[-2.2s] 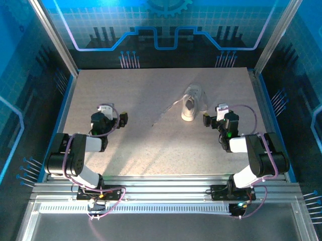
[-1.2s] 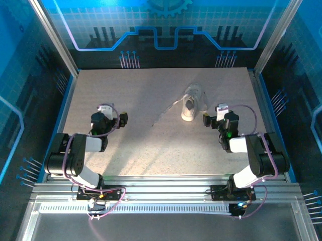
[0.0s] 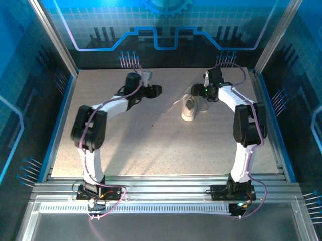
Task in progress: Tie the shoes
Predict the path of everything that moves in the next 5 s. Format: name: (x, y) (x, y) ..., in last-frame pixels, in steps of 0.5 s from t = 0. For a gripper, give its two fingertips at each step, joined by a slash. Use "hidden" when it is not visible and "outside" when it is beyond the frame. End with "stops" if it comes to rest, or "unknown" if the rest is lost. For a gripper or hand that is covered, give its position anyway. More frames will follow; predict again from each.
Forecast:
white sneaker: (191, 102) (181, 112) (171, 122) (168, 126) stops
white shoelace: (184, 102) (175, 110) (166, 118) (163, 121) (164, 121) (165, 120) (171, 113) (177, 111) (178, 114) (177, 114) (174, 114)
robot's left gripper: (152, 87)/(160, 88) (168, 107)/(175, 108) (151, 125)/(159, 125) (137, 127)/(147, 129) (136, 133)/(145, 135) (137, 132)/(137, 132) (158, 104)/(158, 104) (190, 109)/(190, 109) (182, 107)/(190, 111) (168, 108)/(174, 114) (173, 103)/(178, 109)
robot's right gripper: (193, 92)/(205, 95) (181, 101)/(189, 102) (169, 119)/(175, 120) (182, 108)/(193, 110) (189, 118)/(200, 119) (195, 119)/(195, 119) (189, 100)/(189, 100) (184, 96)/(184, 96) (185, 97)/(185, 97) (181, 95)/(181, 95) (176, 94)/(176, 94)

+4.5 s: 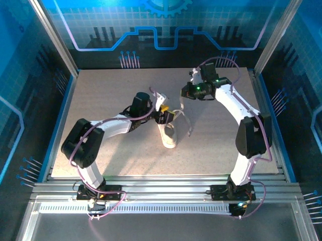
white shoelace: (177, 114) (174, 114) (172, 113) (171, 114) (170, 116) (170, 116) stops
robot's left gripper: (168, 108)/(175, 114) (173, 103)/(178, 109) (176, 106)/(178, 109) (174, 104)/(174, 104) (169, 106)/(169, 106) (169, 108)/(169, 108) (169, 108)/(169, 108) (169, 108)/(169, 108) (164, 106)/(166, 107) (156, 118)/(158, 120) (169, 117)/(170, 119)
robot's right gripper: (181, 95)/(181, 95) (176, 94)/(176, 94) (173, 93)/(173, 93) (173, 93)/(181, 94) (179, 113)/(187, 112) (168, 116)/(175, 110) (165, 114)/(169, 110) (168, 113)/(168, 113) stops

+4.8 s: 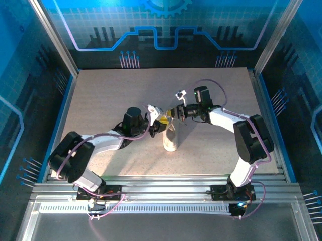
robot's left gripper: (166, 120)/(168, 122) (170, 116)/(171, 118) (168, 116)/(170, 118) (171, 115)/(172, 116) (168, 118)/(168, 118) (163, 128)/(163, 128) (162, 132)/(162, 132) (169, 126)/(169, 126) (170, 128)/(170, 128) (165, 124)/(168, 124) (161, 101)/(166, 102)
robot's right gripper: (168, 113)/(168, 113) (169, 113)/(169, 113) (168, 113)/(168, 113) (168, 113)/(168, 113) (171, 112)/(173, 111) (173, 108)/(178, 108) (172, 114)/(178, 115) (175, 129)/(181, 125) (171, 132)/(176, 125) (171, 129)/(171, 129) (173, 138)/(173, 138)

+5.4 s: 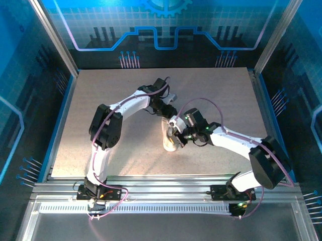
robot's left gripper: (169, 116)/(174, 118) (168, 118)/(168, 118) (160, 107)/(160, 107) (153, 111)/(153, 111) (151, 117)/(151, 117) (142, 135)/(142, 135) (140, 129)/(145, 129) (139, 125)/(145, 130) (149, 131)/(154, 136) (151, 134)/(151, 134) (163, 118)/(163, 118)
robot's right gripper: (171, 139)/(171, 139) (171, 139)/(171, 139) (171, 139)/(171, 139) (178, 126)/(178, 126) (191, 118)/(191, 118) (202, 124)/(202, 124) (204, 128)/(210, 128) (192, 138)/(197, 137) (181, 144)/(184, 143) (179, 142)/(182, 141) (184, 128)/(188, 127)

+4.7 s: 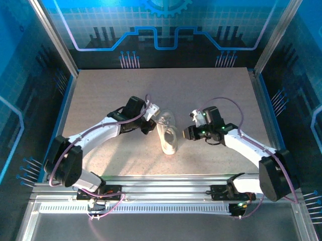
robot's left gripper: (155, 125)/(155, 125) (166, 115)/(166, 115) (166, 115)/(166, 115) (164, 115)/(164, 115) (162, 113)/(162, 113) (161, 114)/(161, 114) (160, 113)/(160, 113) (162, 112)/(162, 112) (165, 112)/(165, 112) (166, 113)/(166, 114) (163, 112)/(166, 115)
robot's right gripper: (184, 133)/(187, 132) (183, 127)/(187, 126) (185, 135)/(191, 133) (184, 139)/(190, 135) (189, 137)/(189, 137) (196, 137)/(196, 137) (192, 126)/(192, 126) (194, 132)/(194, 132) (175, 122)/(182, 116) (160, 123)/(165, 116) (161, 119)/(161, 119)

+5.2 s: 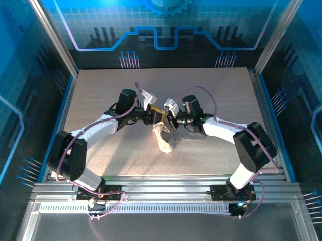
white shoelace: (168, 126) (168, 126) (168, 126) (168, 126) (168, 126) (165, 123) (162, 121) (159, 120) (157, 124) stops
robot's left gripper: (161, 113)/(164, 116) (163, 113)/(163, 113) (162, 111)/(162, 111) (162, 111)/(162, 111) (161, 112)/(161, 112) (161, 115)/(161, 115) (163, 120)/(163, 120) (161, 117)/(161, 117) (160, 114)/(160, 114) (160, 113)/(160, 113) (158, 112)/(159, 114)
robot's right gripper: (160, 119)/(160, 119) (161, 119)/(161, 119) (175, 119)/(180, 115) (187, 139)/(195, 137) (187, 141)/(192, 139) (193, 122)/(193, 122) (151, 103)/(151, 103) (158, 97)/(163, 95) (165, 121)/(170, 114) (157, 119)/(160, 110) (158, 116)/(158, 116)

